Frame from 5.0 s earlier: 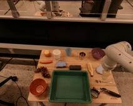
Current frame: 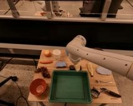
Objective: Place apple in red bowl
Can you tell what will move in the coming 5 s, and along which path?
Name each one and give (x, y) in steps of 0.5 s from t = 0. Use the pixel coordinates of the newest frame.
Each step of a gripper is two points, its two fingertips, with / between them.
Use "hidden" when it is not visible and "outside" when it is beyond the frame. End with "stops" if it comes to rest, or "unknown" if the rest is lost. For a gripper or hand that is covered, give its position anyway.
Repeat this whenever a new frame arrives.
robot's right gripper: (77, 70)/(69, 58) (74, 68)/(66, 57) (71, 67)/(63, 56) (69, 65)/(60, 54) (67, 63)/(59, 53) (66, 62)/(57, 52) (65, 62)/(56, 52) (64, 61)/(55, 51) (63, 60)/(54, 51) (63, 59)/(54, 50) (62, 59)/(53, 50)

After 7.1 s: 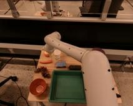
robot's right gripper: (51, 58)/(41, 51) (50, 59)/(40, 51) (48, 59)/(38, 52) (46, 59)/(36, 52) (46, 58)/(37, 51) (47, 58)/(38, 51) (47, 57)/(38, 51) (48, 57)/(39, 50) (50, 56)/(41, 50) (48, 55)/(44, 52) (46, 53)/(45, 53)

